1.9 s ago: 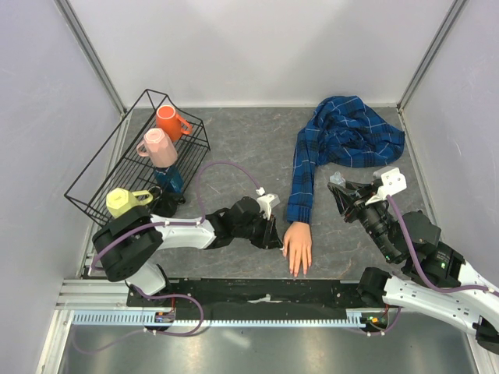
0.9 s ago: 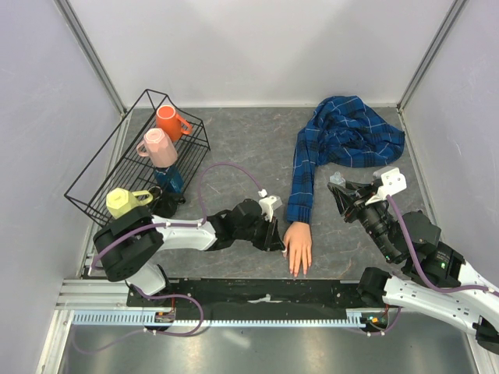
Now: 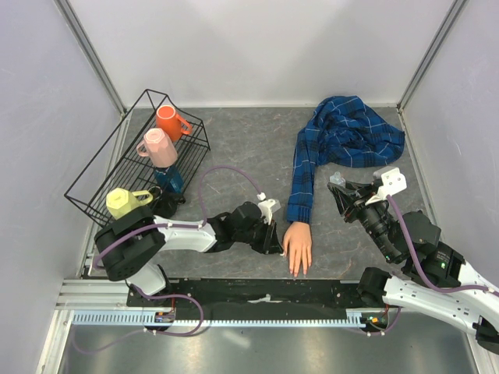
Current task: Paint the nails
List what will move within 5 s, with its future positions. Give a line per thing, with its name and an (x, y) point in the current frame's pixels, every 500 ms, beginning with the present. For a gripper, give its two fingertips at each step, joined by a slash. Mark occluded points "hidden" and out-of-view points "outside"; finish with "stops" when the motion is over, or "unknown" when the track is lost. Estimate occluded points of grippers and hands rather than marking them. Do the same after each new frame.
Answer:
white nail polish brush cap: (282, 255) (281, 239) (273, 194) (279, 192) (274, 193) (272, 192) (272, 193) (273, 195) (270, 194) (270, 195) (273, 196)
clear nail polish bottle: (338, 179) (334, 180) (294, 199) (280, 207) (284, 208) stops
robot's left gripper: (280, 249)/(282, 250) (278, 235)/(280, 236) (270, 189)/(272, 192) (277, 188)/(279, 190) (270, 190)/(272, 193) (268, 189)/(270, 191) (268, 191)/(270, 193) stops
robot's right gripper: (331, 183)/(336, 180) (327, 183)/(333, 180) (290, 202)/(294, 198) (276, 213)/(279, 207) (281, 213)/(284, 207) stops

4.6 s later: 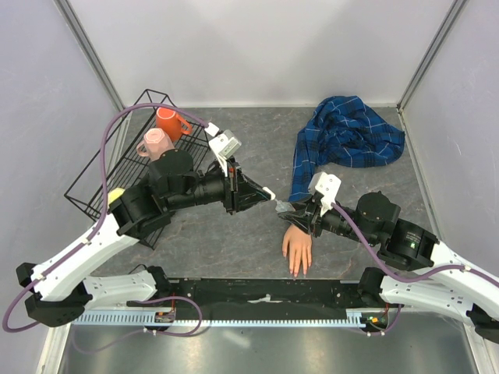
white nail polish brush cap: (271, 195) (274, 197) (277, 199) (279, 202) (278, 214) (268, 229) (263, 202) (260, 173) (265, 170) (270, 177) (269, 217)
clear nail polish bottle: (284, 206) (284, 207) (285, 208) (285, 210) (283, 223) (273, 237) (267, 211) (267, 185) (271, 181) (276, 189) (274, 226)
robot's left gripper: (268, 192)/(270, 195) (270, 193)/(272, 196) (273, 196)/(275, 198) (277, 199)/(279, 202) (283, 213)/(283, 217) (275, 230)/(271, 238) (253, 189)/(257, 222) (252, 165)/(269, 175) (257, 164)/(268, 168) (272, 173)/(272, 173) (274, 227)/(274, 227)
robot's right gripper: (281, 212)/(284, 206) (281, 211)/(284, 206) (281, 212)/(284, 206) (281, 212)/(284, 206) (279, 226)/(281, 220) (270, 245)/(269, 239) (266, 215)/(267, 209) (263, 186)/(267, 181) (266, 182)/(270, 177) (268, 185)/(272, 180) (269, 233)/(268, 226)

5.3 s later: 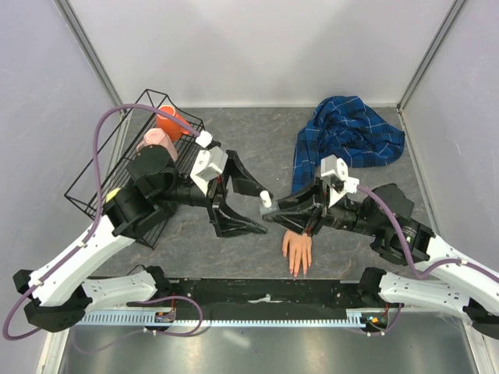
white nail polish brush cap: (266, 200) (265, 181) (264, 161) (266, 159) (271, 171) (275, 178) (262, 160) (257, 150) (265, 164) (267, 177) (264, 178)
clear nail polish bottle: (269, 209) (269, 189) (268, 169) (270, 168) (276, 179) (279, 187) (266, 169) (261, 160) (269, 174) (271, 186) (269, 187)
robot's left gripper: (273, 196)/(267, 228) (240, 150)/(253, 165) (263, 143)/(273, 148) (268, 148)/(270, 149) (282, 186)/(282, 186) (278, 163)/(275, 190) (237, 132)/(251, 147) (252, 140)/(259, 145) (269, 156)/(269, 156) (269, 199)/(267, 201) (245, 148)/(251, 176)
robot's right gripper: (264, 212)/(265, 206) (266, 175)/(270, 170) (264, 168)/(269, 163) (265, 167)/(270, 162) (273, 196)/(275, 189) (272, 191)/(274, 184) (258, 167)/(262, 162) (258, 163)/(263, 158) (266, 169)/(270, 164) (267, 211)/(267, 204) (258, 178)/(261, 171)

